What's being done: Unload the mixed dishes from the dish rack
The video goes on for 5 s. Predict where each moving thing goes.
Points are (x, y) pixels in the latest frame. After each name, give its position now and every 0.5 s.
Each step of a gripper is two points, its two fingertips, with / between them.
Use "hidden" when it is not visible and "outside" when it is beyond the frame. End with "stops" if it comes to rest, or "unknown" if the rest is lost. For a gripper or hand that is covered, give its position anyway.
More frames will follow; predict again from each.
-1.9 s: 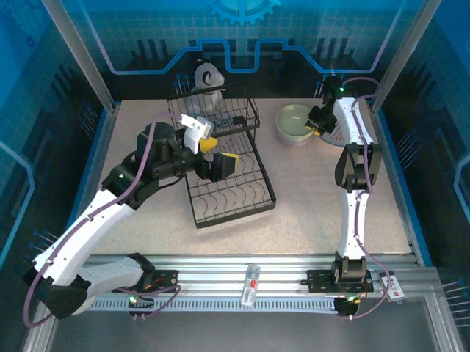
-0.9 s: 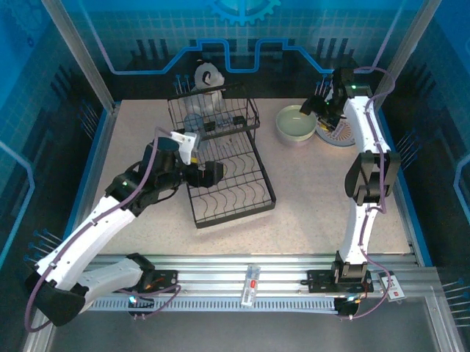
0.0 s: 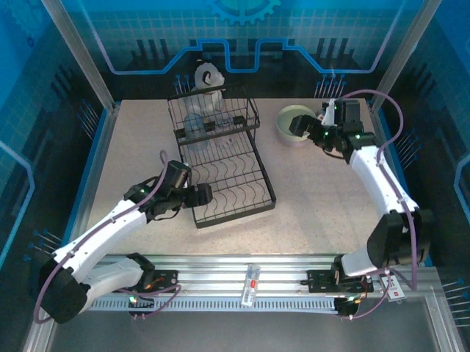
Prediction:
black wire dish rack: (221, 156) (221, 156) (221, 156) (221, 156) (221, 156) (221, 156) (222, 155) (222, 155) (223, 156) (227, 160) (231, 164)
clear drinking glass: (225, 127) (225, 127) (225, 127) (225, 127) (225, 127) (225, 126) (225, 125) (225, 125) (226, 126) (232, 130) (237, 134)
blue translucent cup: (195, 132) (195, 132) (195, 132) (195, 132) (195, 132) (196, 131) (196, 131) (196, 131) (197, 131) (203, 134) (208, 137)
robot's left gripper: (185, 198)/(207, 194) (190, 202)/(207, 198) (190, 205)/(203, 201) (192, 209)/(197, 207) (193, 209)/(194, 208) (193, 209)/(194, 208) (194, 208)/(195, 208) (194, 208)/(195, 208) (195, 209)/(196, 208) (198, 213)/(199, 213) (199, 217)/(200, 216)
robot's right gripper: (292, 126)/(313, 137) (262, 161)/(281, 156) (242, 171)/(259, 161) (235, 173)/(252, 164) (231, 168)/(248, 161) (220, 177)/(237, 163) (216, 163)/(237, 152) (218, 151)/(239, 145) (219, 150)/(240, 144) (225, 159)/(245, 153) (232, 155)/(253, 150)

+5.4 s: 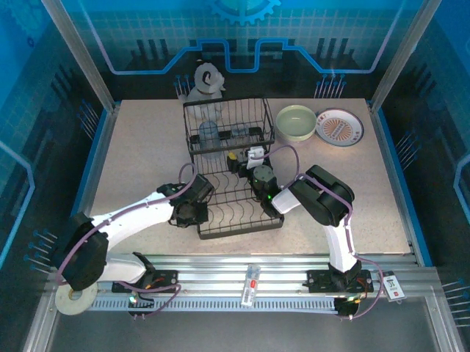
clear drinking glass: (240, 136) (239, 134) (237, 132) (238, 131) (239, 131) (242, 132) (245, 133) (246, 134) (247, 137) (247, 139) (249, 142)
blue translucent cup: (210, 139) (208, 139) (206, 138) (206, 138) (208, 139) (210, 139) (213, 138) (214, 138) (215, 138) (217, 139) (220, 140)
robot's right gripper: (232, 152)/(254, 147) (233, 142)/(256, 138) (231, 136)/(252, 132) (229, 133)/(249, 128) (229, 131)/(247, 127) (231, 132)/(248, 129) (234, 132)/(252, 130) (235, 135)/(252, 133) (235, 137)/(252, 134) (236, 140)/(253, 137) (235, 144)/(252, 139)

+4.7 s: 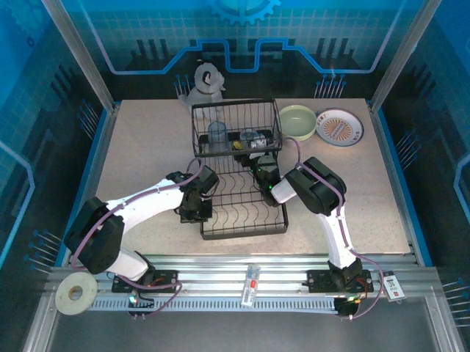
black wire dish rack: (239, 169) (242, 171) (242, 171) (241, 170) (240, 170) (240, 169) (242, 167) (247, 168) (253, 175) (257, 181) (257, 182)
clear drinking glass: (248, 141) (249, 143) (248, 144) (247, 144) (245, 144) (244, 143) (244, 141) (250, 143) (258, 150) (263, 156) (262, 156)
blue translucent cup: (218, 139) (221, 140) (221, 140) (220, 140) (219, 140) (219, 139) (220, 138) (226, 139) (235, 143) (242, 147) (241, 147)
robot's left gripper: (202, 220)/(202, 220) (202, 221)/(202, 221) (202, 221)/(202, 221) (202, 221)/(203, 221) (202, 221)/(202, 221) (203, 221)/(204, 221) (210, 220)/(211, 220) (211, 219)/(211, 219) (212, 223)/(213, 223) stops
robot's right gripper: (236, 142)/(253, 138) (236, 147)/(253, 141) (235, 148)/(250, 143) (233, 148)/(248, 144) (231, 148)/(246, 142) (230, 150)/(244, 141) (233, 148)/(246, 138) (235, 149)/(248, 140) (245, 158)/(259, 151) (249, 163)/(263, 156) (249, 165)/(263, 159)

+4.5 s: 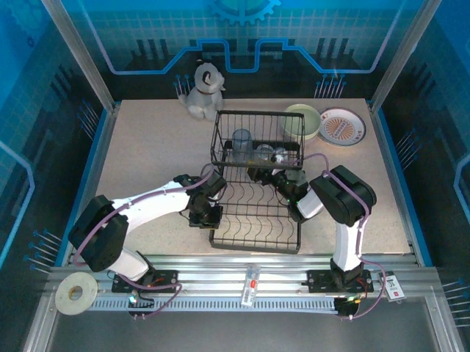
black wire dish rack: (257, 181) (257, 182) (256, 182) (254, 182) (254, 182) (257, 183) (259, 184) (260, 182) (263, 177) (266, 176) (270, 171)
clear drinking glass: (263, 156) (262, 156) (261, 156) (260, 155) (260, 156) (263, 158) (265, 161) (266, 160) (268, 156) (262, 163) (248, 176)
blue translucent cup: (242, 147) (241, 147) (241, 147) (239, 146) (240, 146) (243, 148) (245, 148) (247, 146) (251, 141) (255, 140) (259, 136)
robot's left gripper: (213, 226)/(214, 226) (211, 226)/(211, 226) (211, 226)/(211, 226) (210, 226)/(210, 226) (209, 225)/(210, 226) (210, 226)/(211, 226) (211, 226)/(211, 226) (212, 221)/(212, 221) (214, 216)/(214, 216) (215, 216)/(215, 216) (217, 206)/(218, 206)
robot's right gripper: (249, 163)/(263, 156) (249, 165)/(263, 159) (248, 164)/(263, 159) (245, 160)/(262, 156) (246, 160)/(264, 157) (250, 164)/(268, 161) (252, 166)/(269, 163) (253, 166)/(269, 162) (255, 163)/(271, 159) (258, 166)/(274, 163) (237, 185)/(250, 174)

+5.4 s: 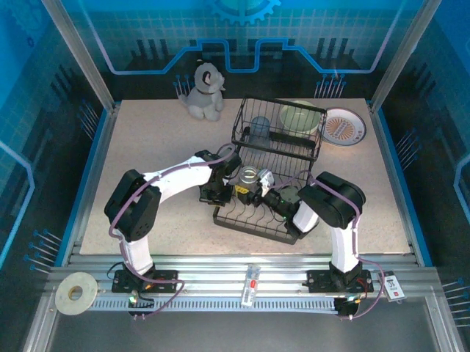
clear drinking glass: (248, 178) (253, 183) (257, 180) (259, 171) (259, 143) (263, 110) (263, 97) (262, 90) (258, 85) (256, 84) (252, 85)
robot's left gripper: (218, 203)/(219, 204) (222, 190)/(228, 190) (214, 180)/(232, 178) (199, 175)/(223, 168) (201, 162)/(221, 153) (228, 131)/(236, 121) (243, 114)/(244, 105) (247, 107)/(245, 100) (245, 101)/(243, 98) (243, 98)/(243, 98) (242, 98)/(242, 97)
robot's right gripper: (238, 189)/(250, 176) (243, 190)/(255, 178) (248, 188)/(262, 177) (252, 183)/(266, 172) (243, 147)/(257, 137) (253, 96)/(264, 99) (256, 82)/(263, 89) (253, 80)/(259, 88) (251, 74)/(254, 81) (250, 72)/(252, 80) (247, 71)/(249, 80)

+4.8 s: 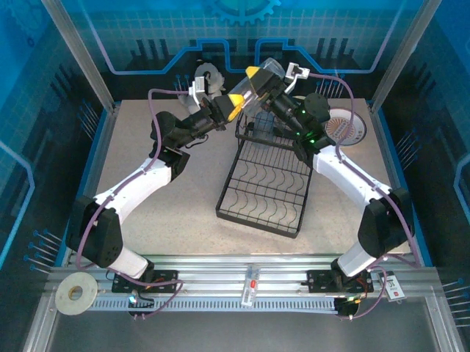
clear drinking glass: (256, 87) (245, 83) (230, 83) (204, 100) (177, 117) (179, 124) (179, 131) (180, 136) (187, 139) (192, 143) (194, 144)
robot's left gripper: (243, 98)/(242, 97) (241, 97)/(241, 97) (215, 94)/(215, 94) (188, 102)/(188, 101) (187, 120)/(187, 120) (192, 127)/(192, 127) (190, 141)/(190, 141) (191, 146)/(192, 146) (191, 146)/(195, 148) (187, 144)/(201, 148) (182, 130)/(206, 137)
robot's right gripper: (249, 71)/(251, 80) (247, 72)/(250, 80) (269, 64)/(276, 71) (275, 73)/(294, 81) (287, 78)/(316, 86) (289, 95)/(322, 98) (279, 107)/(312, 106) (276, 110)/(309, 109) (276, 110)/(309, 109) (277, 110)/(309, 109) (300, 103)/(330, 108)

